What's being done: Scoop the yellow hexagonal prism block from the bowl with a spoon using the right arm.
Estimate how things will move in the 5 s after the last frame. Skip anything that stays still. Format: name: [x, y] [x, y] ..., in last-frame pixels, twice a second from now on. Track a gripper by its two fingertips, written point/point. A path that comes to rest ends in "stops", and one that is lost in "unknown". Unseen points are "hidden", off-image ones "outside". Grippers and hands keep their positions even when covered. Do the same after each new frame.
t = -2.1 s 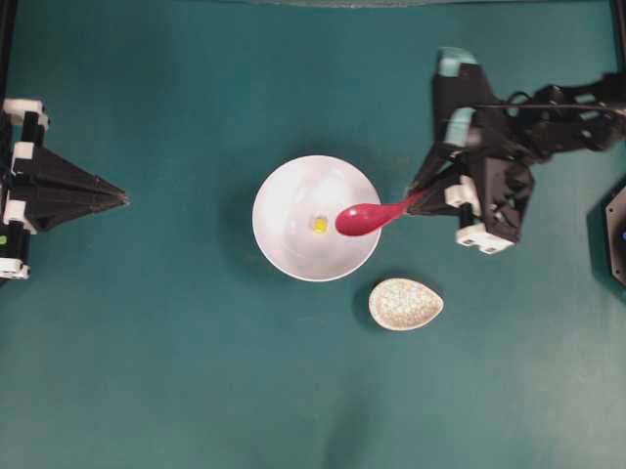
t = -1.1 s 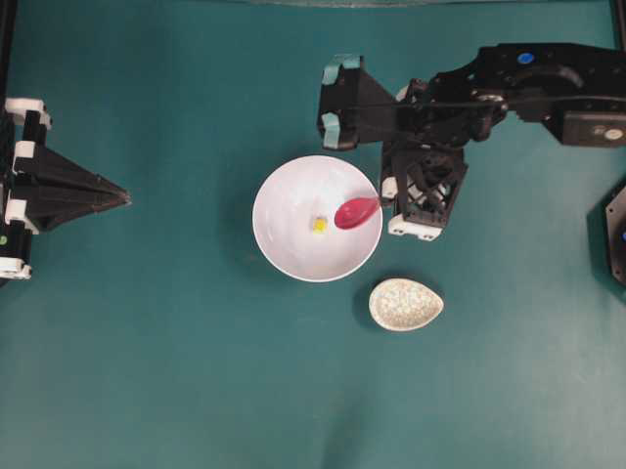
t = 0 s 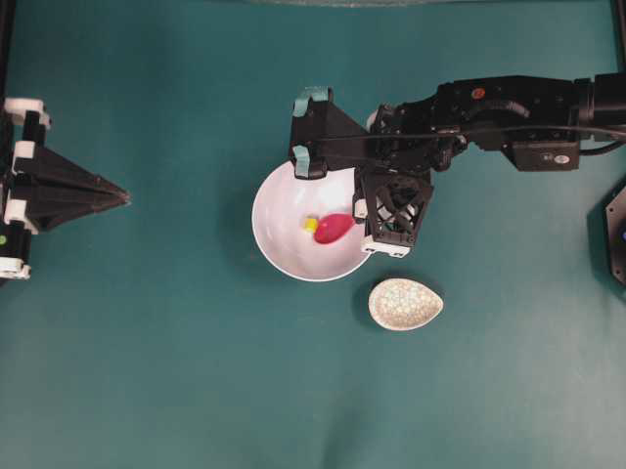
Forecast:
red spoon: [339, 226] [318, 220] [304, 217] [296, 215] [294, 213] [293, 210] [308, 188] [323, 164] [327, 159] [328, 164] [329, 166]
yellow hexagonal block: [310, 225] [286, 215] [271, 210] [291, 214] [291, 215] [281, 214] [295, 191] [307, 168] [310, 164] hidden [311, 219]
right gripper: [357, 206]/[358, 220] [342, 205]/[343, 219] [336, 207]/[337, 220] [332, 206]/[333, 220] [332, 203]/[332, 218] [333, 200]/[332, 215] [352, 173]/[352, 190] [371, 148]/[369, 166] [376, 143]/[373, 161] stops

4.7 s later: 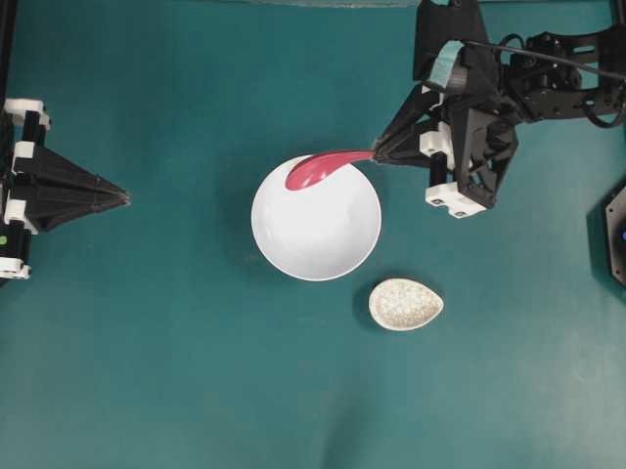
red spoon: [329, 166] [329, 166] [333, 169] [379, 214] [417, 255] [430, 278] [424, 288] [423, 296] [423, 304] stops
yellow hexagonal block: hidden [311, 220] [320, 240] [318, 233] stops
right gripper: [375, 147]/[374, 159] [375, 147]/[374, 159] [378, 149]/[378, 161] [424, 198]/[423, 208] [460, 241]/[459, 251] [469, 266]/[469, 275] [461, 273]/[461, 287] [455, 275]/[457, 298] [450, 277]/[453, 310] [446, 282]/[448, 314] [443, 286]/[445, 318]

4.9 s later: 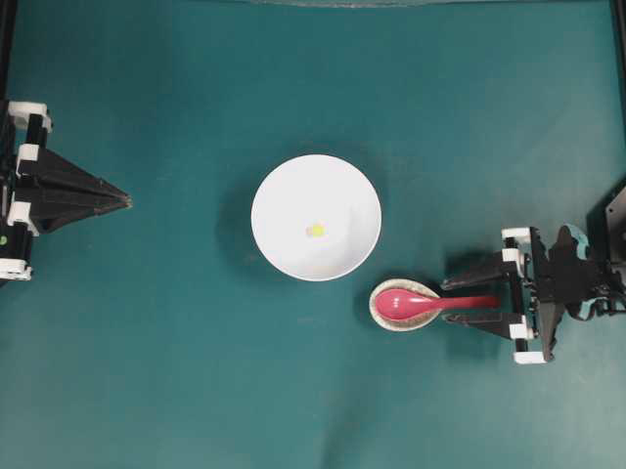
red spoon: [426, 304] [426, 304] [426, 304] [427, 294] [430, 270] [417, 223] [384, 200] [366, 201] [355, 210] [349, 221] [329, 223]
yellow hexagonal block: [317, 230] [317, 230] [317, 230] [317, 230] [317, 230] [317, 230] [317, 230] [317, 230] [316, 230] [314, 230] [300, 219]
right gripper: [442, 285]/[444, 318] [446, 290]/[448, 318] [448, 294]/[450, 315] [450, 284]/[451, 303] [454, 259]/[453, 278] [447, 207]/[447, 227] [417, 179]/[417, 199] [393, 179]/[393, 196] [378, 188]/[379, 202] [371, 201]/[372, 214] [352, 205]/[353, 218]

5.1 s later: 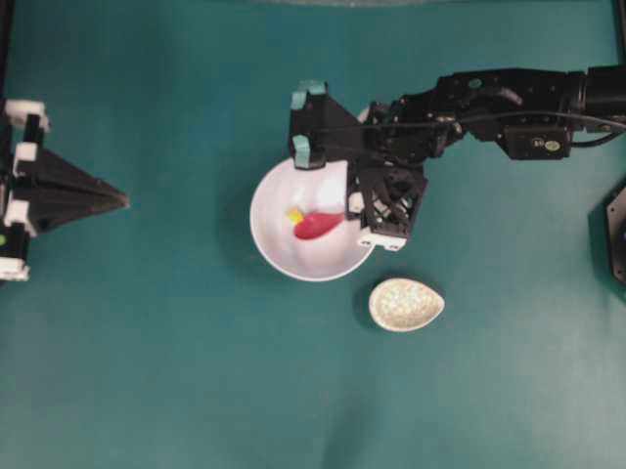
red spoon: [324, 223] [305, 209] [300, 199] [311, 184] [344, 203] [353, 220] [330, 210] [310, 204] [313, 203] [338, 201] [363, 216]
yellow hexagonal block: [295, 216] [288, 193] [310, 209] [311, 222] [311, 223] [311, 223] [290, 217] [290, 215] [331, 223] stops
right gripper: [347, 205]/[348, 218] [332, 194]/[333, 207] [328, 184]/[330, 197] [348, 163]/[349, 181] [377, 182]/[378, 199] [377, 201]/[379, 215] [356, 194]/[358, 208] [338, 190]/[339, 205] [344, 188]/[345, 205] [367, 182]/[369, 199] [380, 196]/[382, 210]

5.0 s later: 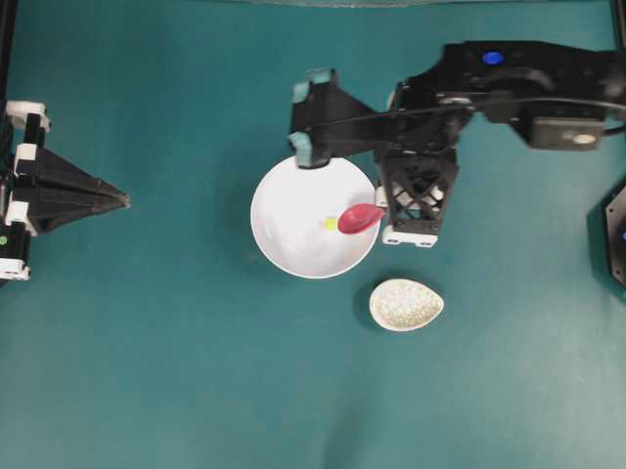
red spoon: [364, 217] [359, 224] [333, 217] [305, 204] [294, 202] [298, 205] [312, 202] [328, 192] [342, 180] [352, 167] [352, 167]
yellow hexagonal block: [331, 223] [330, 222] [304, 214] [274, 207] [264, 205] [279, 204] [290, 199] [306, 189] [313, 178] [319, 167] [319, 167]
white bowl: [315, 215] [315, 215] [315, 215] [308, 209] [299, 205] [313, 210] stops
right gripper: [380, 196]/[382, 210] [372, 207]/[374, 220] [348, 200]/[350, 213] [322, 189]/[324, 202] [319, 189]/[320, 203] [329, 193]/[328, 209] [346, 191]/[345, 208] [366, 183]/[364, 200] [376, 168]/[375, 188] [385, 154]/[383, 176] [385, 154]/[383, 176]

